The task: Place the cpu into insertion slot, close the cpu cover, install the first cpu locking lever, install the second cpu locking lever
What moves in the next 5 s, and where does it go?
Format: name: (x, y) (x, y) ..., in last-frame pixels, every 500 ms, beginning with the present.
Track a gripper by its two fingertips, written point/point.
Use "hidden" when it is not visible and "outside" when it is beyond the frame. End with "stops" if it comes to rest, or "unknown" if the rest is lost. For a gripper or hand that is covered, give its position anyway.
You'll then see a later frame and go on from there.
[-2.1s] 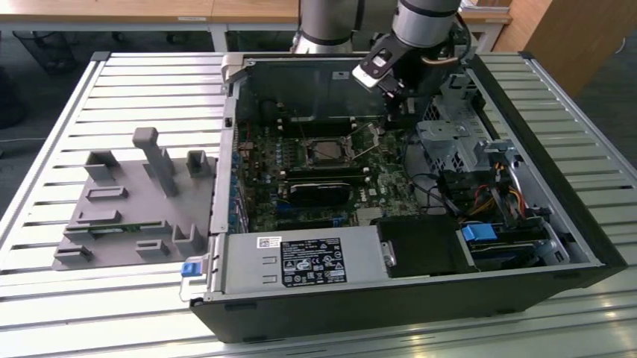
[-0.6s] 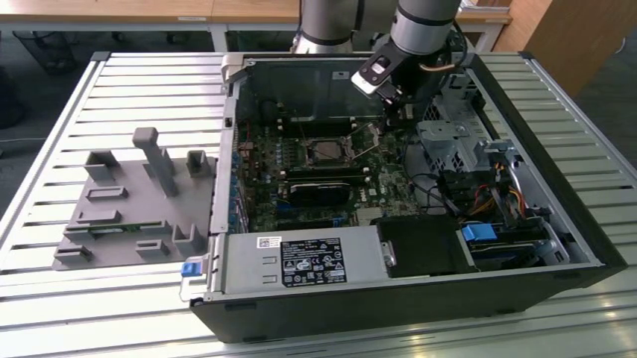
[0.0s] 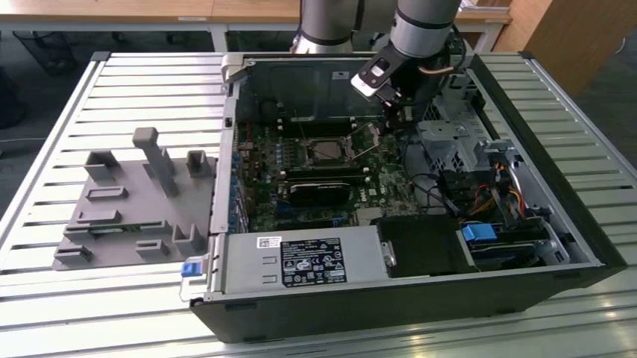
gripper: (385, 138)/(385, 138) (385, 138)/(385, 138) (385, 138)/(385, 138) (385, 139)/(385, 138) (385, 139)/(385, 138) (384, 139)/(384, 139) (381, 139)/(381, 139) (378, 139)/(378, 139) (375, 139)/(375, 139) (373, 139)/(372, 139) (370, 140)/(370, 139)

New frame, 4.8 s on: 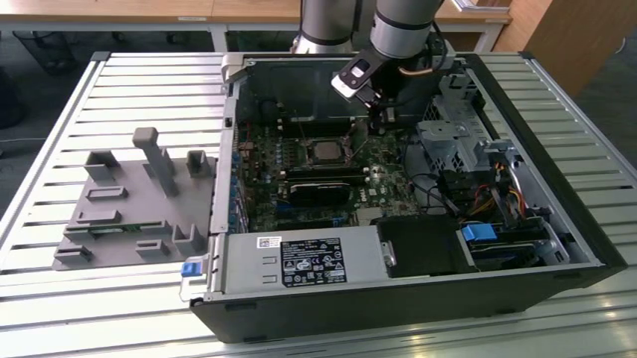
metal CPU socket cover: (356, 138) (354, 138) (353, 137) (351, 137) (350, 137) (348, 137) (346, 138) (341, 141) (336, 144) (331, 147) (326, 150)
gripper: (371, 140)/(371, 139) (368, 140)/(368, 139) (366, 140)/(366, 140) (363, 140)/(363, 140) (360, 140)/(360, 140) (357, 140)/(357, 140) (355, 140)/(354, 140) (352, 141)/(352, 140) (350, 141)/(350, 141) (349, 141)/(349, 141) (344, 141)/(344, 141)

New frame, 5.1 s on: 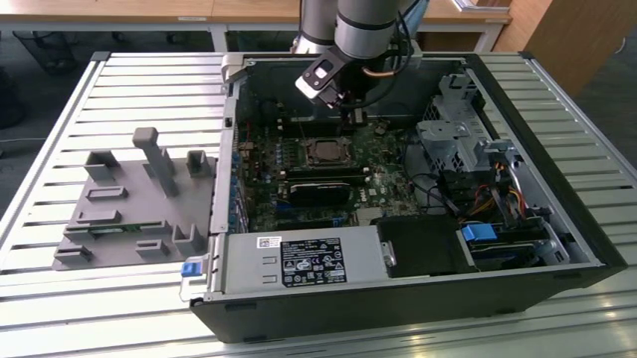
gripper: (344, 141)/(344, 141) (342, 141)/(342, 141) (337, 141)/(337, 141) (334, 141)/(334, 141) (331, 141)/(331, 141) (329, 142)/(329, 141) (329, 142)/(329, 141) (329, 142)/(329, 141) (329, 141)/(329, 141) (330, 138)/(330, 138) (330, 133)/(330, 133)

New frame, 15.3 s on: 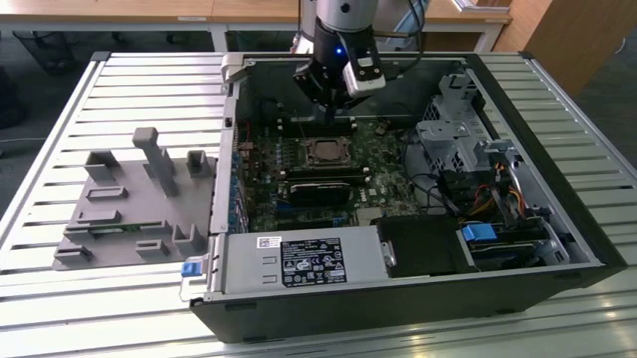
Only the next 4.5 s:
gripper: (329, 129)/(328, 129) (329, 129)/(328, 129) (329, 130)/(328, 130) (329, 129)/(328, 129) (329, 128)/(329, 128) (326, 129)/(325, 129) (319, 129)/(318, 129) (314, 129)/(314, 129) (309, 130)/(308, 130) (304, 130)/(304, 130)

